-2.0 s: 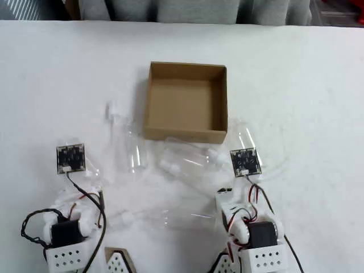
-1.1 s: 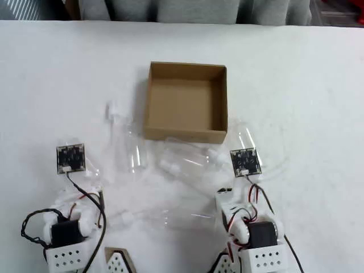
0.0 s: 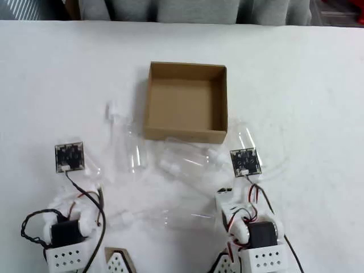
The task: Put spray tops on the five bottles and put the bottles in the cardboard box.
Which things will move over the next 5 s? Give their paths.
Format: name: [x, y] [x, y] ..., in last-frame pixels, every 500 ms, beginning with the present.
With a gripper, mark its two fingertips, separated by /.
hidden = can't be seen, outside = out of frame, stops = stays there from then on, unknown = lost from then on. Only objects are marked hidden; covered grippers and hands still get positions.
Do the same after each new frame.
left gripper: [75, 184]/[81, 184] [61, 157]/[68, 155] [53, 132]/[60, 131] [57, 142]/[72, 138] [61, 153]/[84, 145] [65, 163]/[97, 152] [64, 144]/[78, 142] [64, 129]/[72, 132] [74, 173]/[71, 199] [81, 185]/[78, 211] [93, 182]/[90, 196]

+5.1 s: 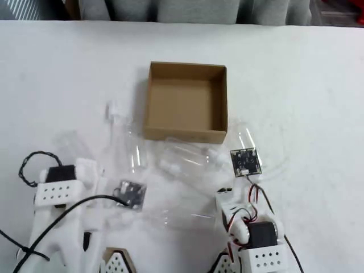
clear plastic bottle: [79, 160] [80, 158] [80, 156] [79, 153] [79, 150] [76, 146] [76, 146] [77, 146] [84, 148] [91, 153] [93, 154]
left gripper: [95, 181]/[93, 193] [91, 171]/[89, 183] [91, 183]/[89, 195] [95, 166]/[95, 180] [99, 148]/[101, 166] [90, 131]/[93, 163] [88, 131]/[92, 168] [85, 131]/[94, 160] [76, 135]/[98, 141] [76, 143]/[109, 136] [78, 144]/[113, 142]

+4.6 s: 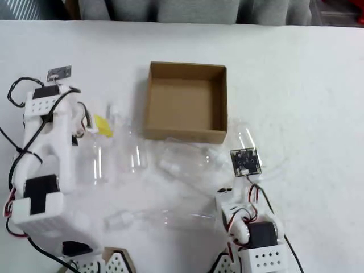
clear plastic bottle: [93, 154] [93, 154] [92, 154] [91, 152] [81, 148] [61, 150] [51, 151] stops
white spray top: [114, 126] [114, 126] [114, 126] [114, 126] [114, 126] [114, 126] [114, 126] [114, 126] [114, 126] [114, 128] [127, 112]
clear plastic bottle: [131, 150] [131, 150] [131, 150] [131, 150] [131, 150] [131, 150] [131, 150] [131, 150] [131, 150] [131, 150] [139, 151]
left gripper: [77, 145]/[112, 136] [79, 144]/[113, 144] [81, 143]/[112, 147] [80, 142]/[109, 143] [67, 141]/[94, 136] [44, 149]/[67, 133] [36, 154]/[56, 133] stops
right gripper: [224, 188]/[229, 188] [224, 188]/[229, 188] [224, 188]/[229, 188] [223, 188]/[228, 188] [230, 173]/[235, 173] [220, 147]/[225, 146] [174, 137]/[180, 135] [134, 133]/[145, 129] [108, 126]/[127, 122] [111, 122]/[121, 121] [122, 105]/[131, 104]

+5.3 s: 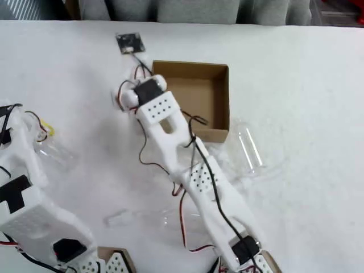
clear plastic bottle: [50, 150] [54, 150] [80, 139] [136, 148] [107, 150] [101, 152] [101, 152] [101, 152] [101, 152] [103, 150] [114, 138]
white spray top: [134, 102] [169, 85] hidden hidden hidden hidden hidden hidden hidden hidden hidden
clear plastic bottle: [143, 151] [146, 152] [146, 152] [141, 152] [139, 158] stops
left gripper: [35, 155]/[54, 133] [38, 152]/[58, 132] [63, 132]/[88, 122] [131, 128]/[160, 135] [97, 134]/[127, 135] [90, 136]/[119, 135] [90, 136]/[119, 135] [90, 136]/[119, 135] [90, 136]/[119, 135] [92, 132]/[122, 132] [101, 112]/[132, 114]
right gripper: [129, 95]/[138, 94] [168, 64]/[177, 63] [266, 81]/[276, 82] [318, 145]/[328, 146] [310, 152]/[319, 153] [309, 154]/[318, 154] [308, 163]/[317, 164] [306, 164]/[315, 165] [306, 165]/[315, 165] [306, 164]/[316, 164] [302, 162]/[312, 162]

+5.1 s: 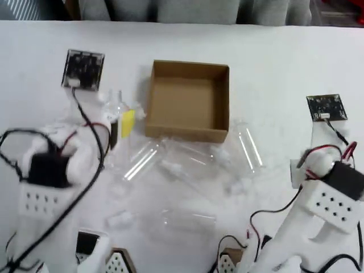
clear plastic bottle: [116, 135] [140, 126] [155, 133] [154, 134] [153, 135] [154, 137] [154, 137] [154, 137] [155, 137] [155, 138] [155, 112]
white spray top: hidden [274, 90] [208, 30] [184, 41] [161, 51] [154, 62] [153, 78] [153, 90] [154, 102] [155, 114] [153, 89]
left gripper: [102, 108]/[134, 110] [129, 104]/[161, 113] [145, 115]/[175, 127] [145, 116]/[174, 129] [144, 117]/[173, 131] [145, 119]/[173, 133] [146, 119]/[173, 133] [146, 119]/[174, 132] [146, 119]/[174, 132] [146, 118]/[175, 131] [145, 92]/[174, 103]
right gripper: [301, 162]/[312, 162] [264, 88]/[282, 89] [196, 31]/[219, 26] [173, 41]/[195, 34] [151, 52]/[172, 43] [144, 62]/[165, 54] [143, 79]/[163, 70] [166, 90]/[181, 84] [194, 100]/[205, 96] [222, 109]/[229, 109] [231, 119]/[237, 120]

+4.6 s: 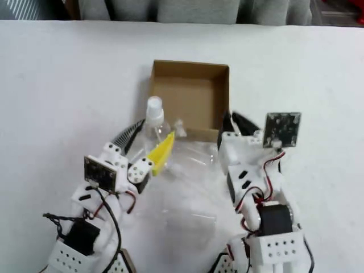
clear plastic bottle: [155, 138] [155, 106] [155, 74] [164, 68] [166, 69] [166, 72] [164, 71] [165, 70] [165, 71] [163, 74] [163, 76]
white spray top: [155, 117] [153, 82] [151, 48] [160, 43] [162, 44] [163, 47] [161, 47] [163, 47] [163, 49] [162, 55] [162, 59]
left gripper: [146, 118]/[175, 131] [144, 86]/[174, 96] [143, 54]/[173, 61] [153, 48]/[180, 54] [156, 51]/[181, 55] [157, 54]/[182, 57] [155, 53]/[179, 57] [156, 53]/[180, 56] [156, 54]/[181, 58] [153, 62]/[182, 66] [151, 65]/[182, 70]
right gripper: [227, 111]/[234, 111] [232, 121]/[238, 122] [237, 131]/[242, 132] [238, 133]/[242, 134] stops

